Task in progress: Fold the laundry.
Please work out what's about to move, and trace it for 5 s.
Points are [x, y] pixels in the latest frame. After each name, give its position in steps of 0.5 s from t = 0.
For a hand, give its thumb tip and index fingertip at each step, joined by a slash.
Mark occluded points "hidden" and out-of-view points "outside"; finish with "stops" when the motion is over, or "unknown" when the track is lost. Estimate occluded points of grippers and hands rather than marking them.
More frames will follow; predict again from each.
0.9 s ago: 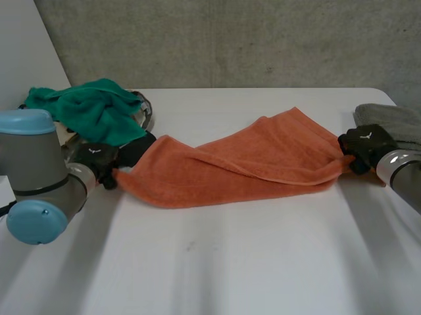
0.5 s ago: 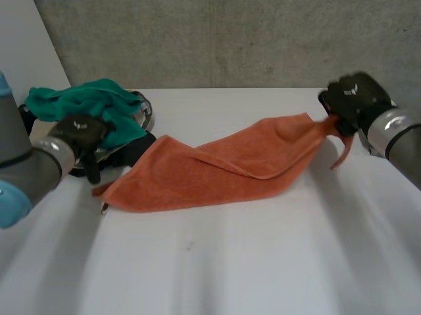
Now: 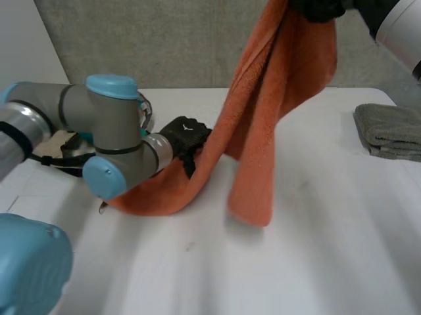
orange towel: [249, 118] [260, 13] [237, 156] [225, 156] [228, 156] [250, 136] [272, 116] [304, 92] [283, 100] [262, 84] [276, 136]
left robot hand: [191, 175]/[213, 136] outside [160, 173]/[170, 136] [112, 184]/[126, 142] [119, 180]/[137, 146] outside outside outside [173, 122]/[183, 67] [228, 170]/[227, 136] [148, 148]/[155, 132]
right robot hand: [309, 16]/[293, 5] [366, 5]/[362, 0] [312, 168]/[301, 149] [314, 162]/[304, 144] [316, 165]/[307, 146] [343, 111]/[335, 94] [369, 56]/[364, 42] [389, 2]/[385, 0] [327, 21]/[318, 8] outside [369, 65]/[357, 45]

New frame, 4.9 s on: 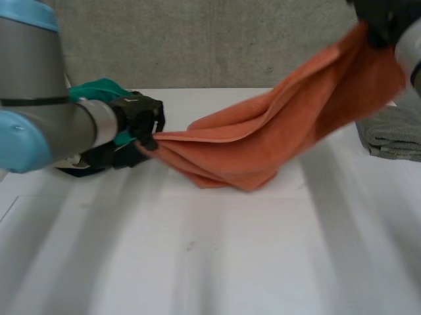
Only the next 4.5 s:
orange towel: [284, 125] [245, 180] [236, 20] [245, 96] [250, 141] [248, 141] [248, 161] [253, 197] [262, 40] [270, 120]
left robot hand: [153, 146]/[159, 130] [131, 156]/[141, 140] outside outside [128, 145]/[134, 131] [126, 143]/[132, 129] [118, 181]/[133, 161] [111, 212]/[138, 186] outside [144, 168]/[160, 140]
right robot hand: [373, 42]/[362, 21] [355, 158]/[340, 143] outside outside [359, 175]/[352, 155] [355, 181]/[347, 156] [371, 195]/[360, 182] [404, 208]/[382, 193] outside [420, 176]/[409, 164]

